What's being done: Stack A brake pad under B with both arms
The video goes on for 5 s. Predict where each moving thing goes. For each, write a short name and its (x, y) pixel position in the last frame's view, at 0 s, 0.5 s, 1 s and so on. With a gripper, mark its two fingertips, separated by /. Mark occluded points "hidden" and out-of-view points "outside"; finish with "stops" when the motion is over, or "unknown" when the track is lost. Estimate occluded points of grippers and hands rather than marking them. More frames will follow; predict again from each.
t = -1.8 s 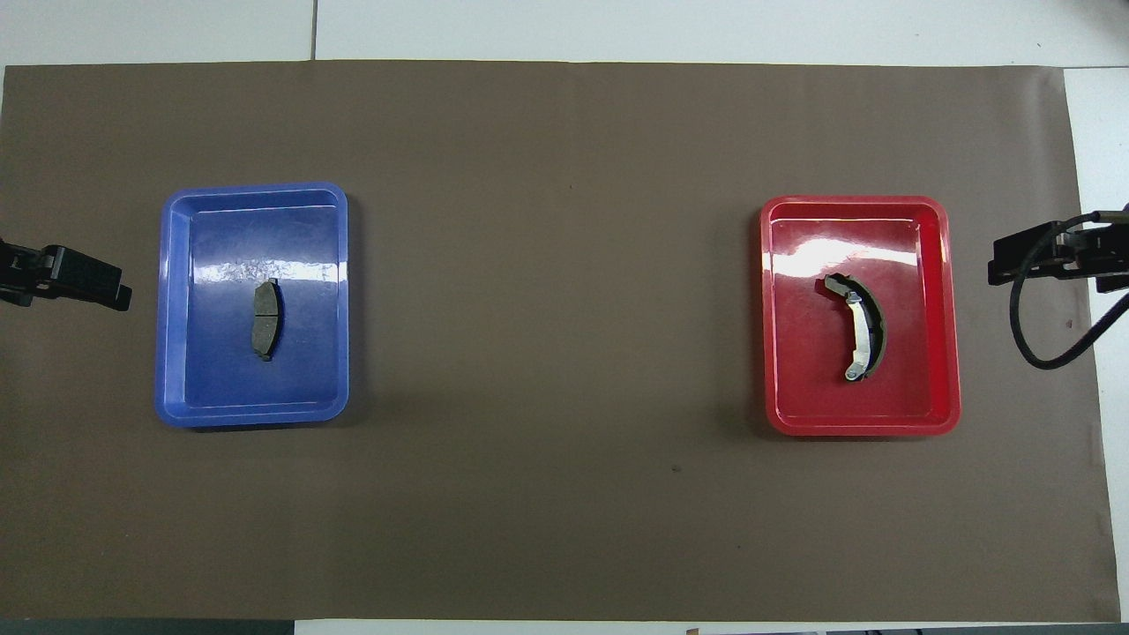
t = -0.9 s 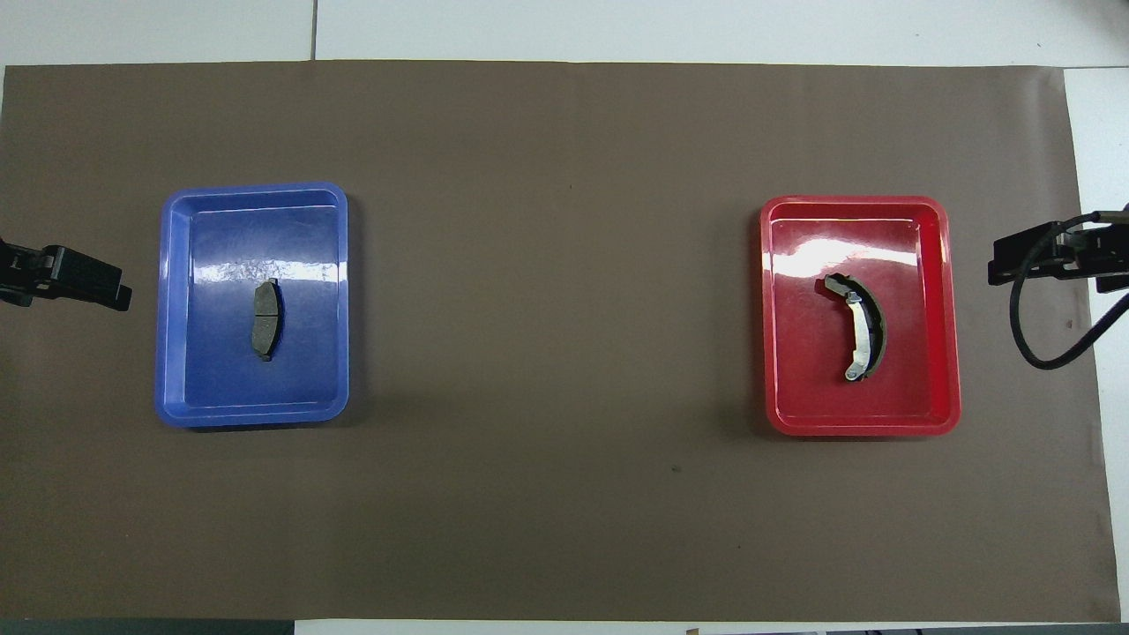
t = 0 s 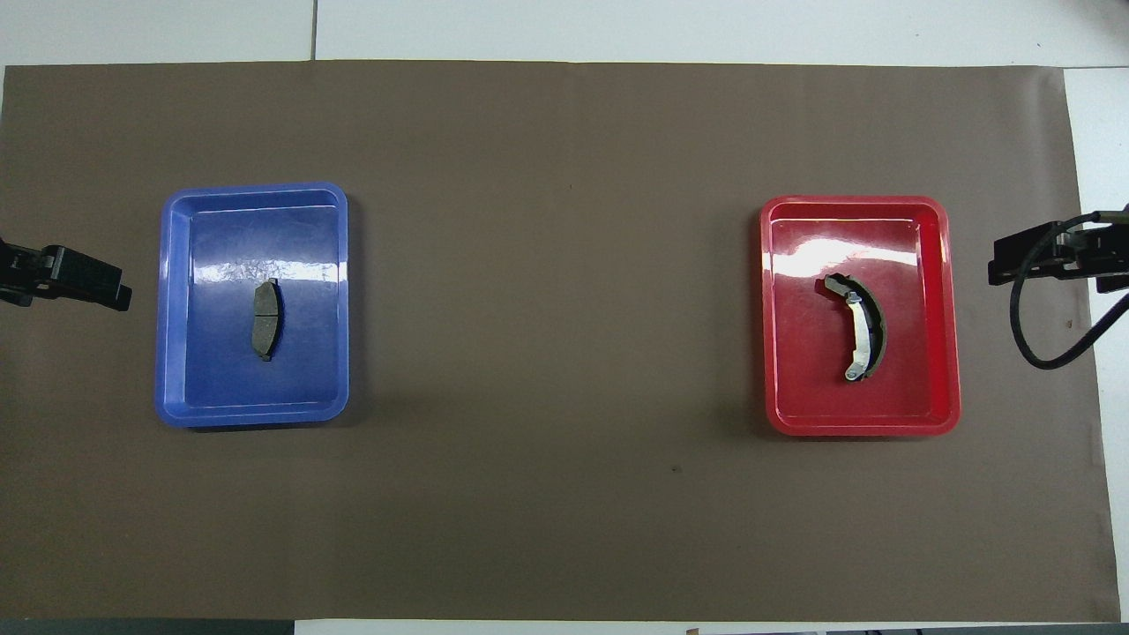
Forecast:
small dark grey brake pad: (266, 319) (266, 319) (266, 319) (266, 319) (264, 318) (259, 315) (255, 313) (358, 299) hidden hidden hidden
robot's left gripper: (113, 296)/(20, 294) (113, 296)/(20, 294) (127, 284)/(36, 282) (221, 306)/(149, 304) (281, 319)/(220, 314) (287, 321)/(231, 317) (267, 318)/(243, 317) (359, 290)/(333, 288) (514, 328)/(490, 326) (547, 335)/(523, 332) (546, 319)/(484, 313)
robot's right gripper: (1100, 279)/(998, 272) (1101, 279)/(998, 272) (1101, 279)/(998, 272) (1101, 279)/(998, 272) (1101, 279)/(998, 272) (1100, 279)/(998, 272) (1100, 279)/(998, 273) (1098, 281)/(996, 274) (1001, 287)/(918, 287) (917, 297)/(850, 303) (895, 314)/(833, 321)

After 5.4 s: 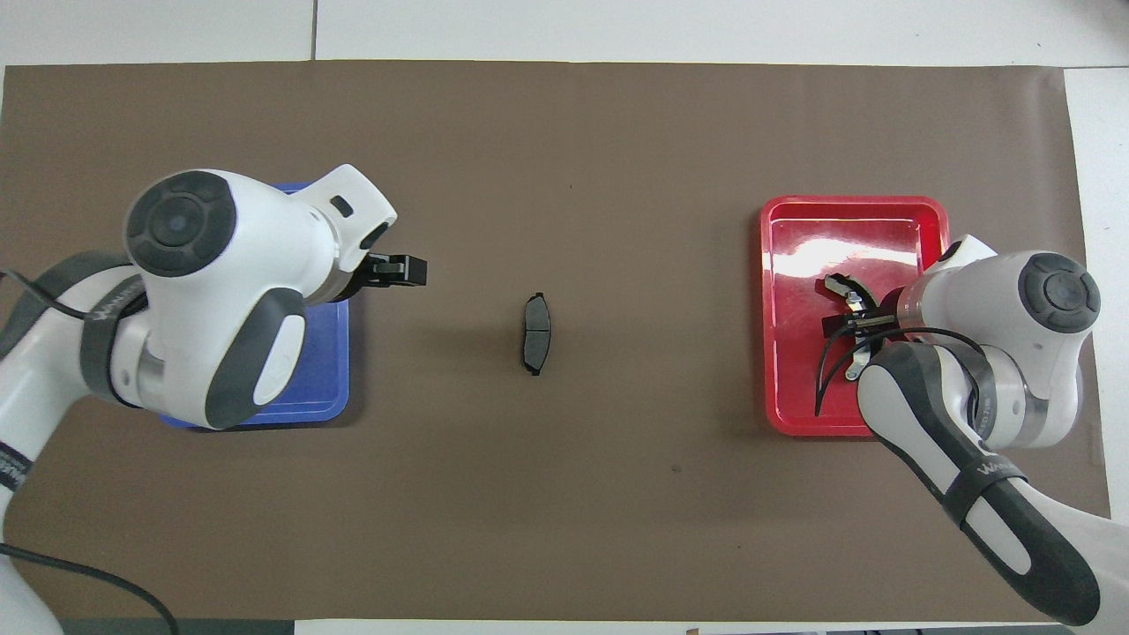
curved black and silver brake shoe: (857, 326) (857, 326) (858, 322) (820, 311) (715, 310) (642, 319) hidden hidden hidden (542, 332) (542, 332)
robot's left gripper: (407, 271)/(337, 271) (198, 274)/(116, 276) (89, 294)/outside (98, 300)/(6, 296) stops
robot's right gripper: (891, 319)/(832, 325) (890, 326)/(835, 332) (879, 327)/(852, 330) (858, 311)/(828, 312) (734, 315)/(703, 316) (620, 324)/(590, 324) (569, 333)/(541, 331) (570, 334)/(542, 331) (569, 337)/(541, 335) (579, 335)/(527, 331) (655, 291)/(587, 280)

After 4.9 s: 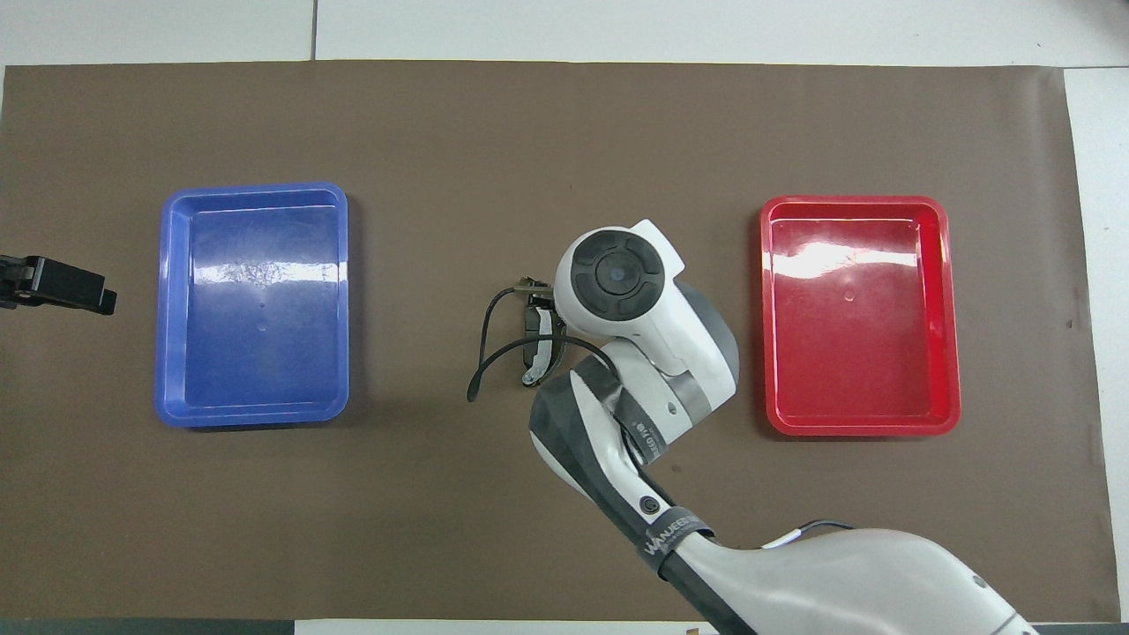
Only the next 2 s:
robot's right gripper: (619, 310)/(553, 302) (813, 255)/(736, 243) (991, 252)/(905, 240) (1087, 299)/(987, 282) (1091, 307)/(990, 294)

